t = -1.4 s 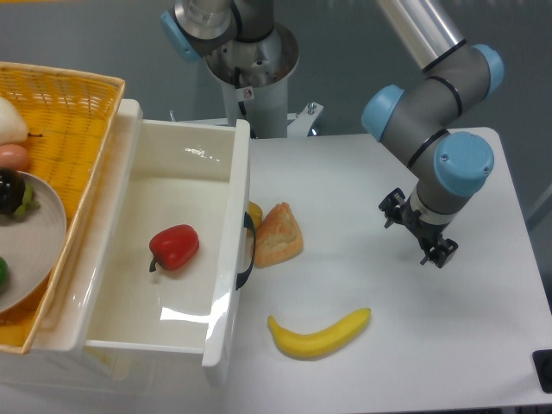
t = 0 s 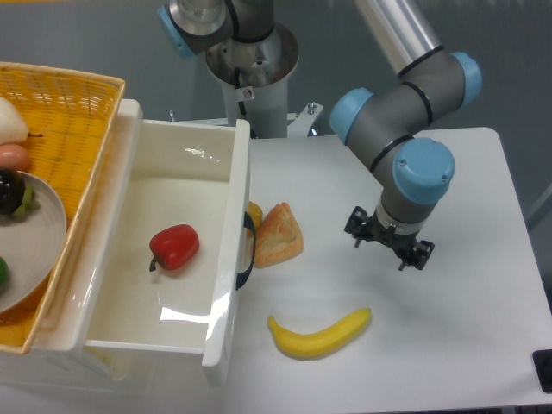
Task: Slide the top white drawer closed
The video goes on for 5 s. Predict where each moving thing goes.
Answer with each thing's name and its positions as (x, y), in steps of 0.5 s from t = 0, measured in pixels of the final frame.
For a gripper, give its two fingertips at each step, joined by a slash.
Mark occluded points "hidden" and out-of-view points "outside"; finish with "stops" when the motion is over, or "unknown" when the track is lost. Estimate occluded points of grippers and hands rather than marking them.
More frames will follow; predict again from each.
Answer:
white drawer with black handle: (175, 245) (175, 245) (175, 245) (175, 245) (175, 245) (175, 245) (175, 245) (170, 244) (162, 242) (149, 241) (132, 240)
red bell pepper: (174, 247) (174, 247) (174, 247) (174, 247) (174, 247) (174, 247) (174, 247) (170, 246) (163, 245) (150, 244) (136, 243)
gripper: (401, 266)/(360, 243) (364, 251)/(338, 245) (329, 246)/(321, 244) (302, 252)/(297, 251) (288, 258)/(282, 256) (270, 258)/(265, 256) (262, 251)/(257, 249) (256, 251)/(251, 249) (246, 247)/(241, 245) (233, 247)/(228, 245) (218, 245)/(212, 243)

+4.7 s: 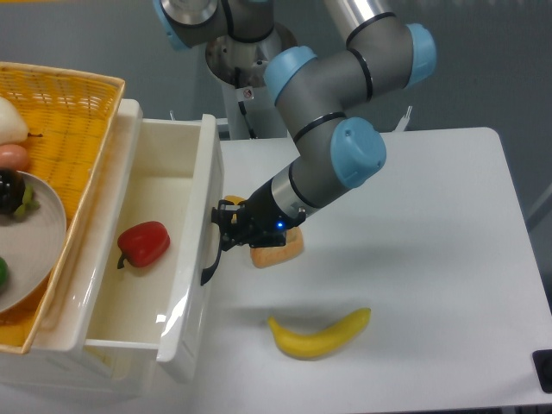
white drawer with black handle: (141, 241) (126, 240) (114, 240) (104, 239) (94, 239) (86, 239) (79, 239) stops
red bell pepper: (143, 243) (130, 243) (119, 242) (110, 241) (101, 241) (96, 241) hidden hidden hidden hidden hidden
gripper: (226, 247)/(221, 245) (211, 245)/(206, 242) (201, 245)/(195, 242) (191, 246)/(185, 243) (180, 246)/(173, 243) (171, 246)/(164, 243) (164, 246)/(156, 242) (161, 246)/(153, 242) (239, 252)/(210, 242) (337, 239)/(286, 230) (403, 260)/(353, 245)

